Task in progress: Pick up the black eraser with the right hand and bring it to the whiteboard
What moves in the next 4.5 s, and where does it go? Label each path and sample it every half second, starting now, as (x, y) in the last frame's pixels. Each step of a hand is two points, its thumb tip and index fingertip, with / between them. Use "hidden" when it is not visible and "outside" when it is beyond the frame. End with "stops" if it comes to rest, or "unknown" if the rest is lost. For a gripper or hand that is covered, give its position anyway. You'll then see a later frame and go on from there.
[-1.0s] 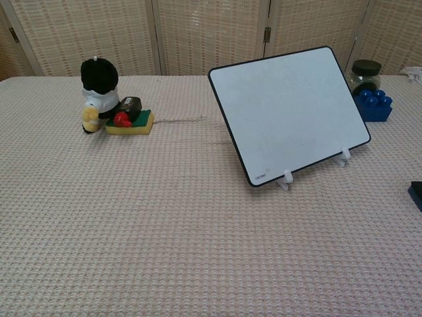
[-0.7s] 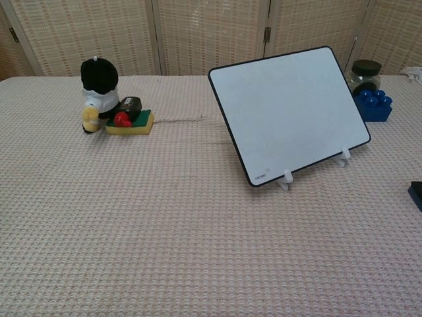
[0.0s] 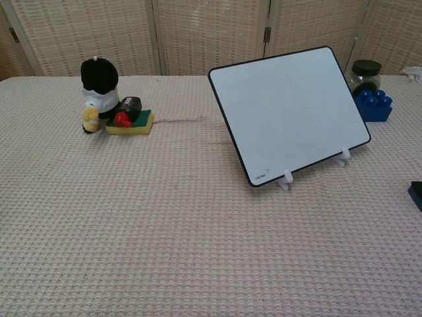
black eraser with blue base: (418, 195) (418, 195) (418, 195) (419, 189) (408, 121) (333, 98) (305, 104) stops
right robot hand: outside outside outside outside outside (343, 112)/(338, 82) (315, 118)/(309, 88) (328, 117)/(321, 56) (364, 124)/(356, 51) outside

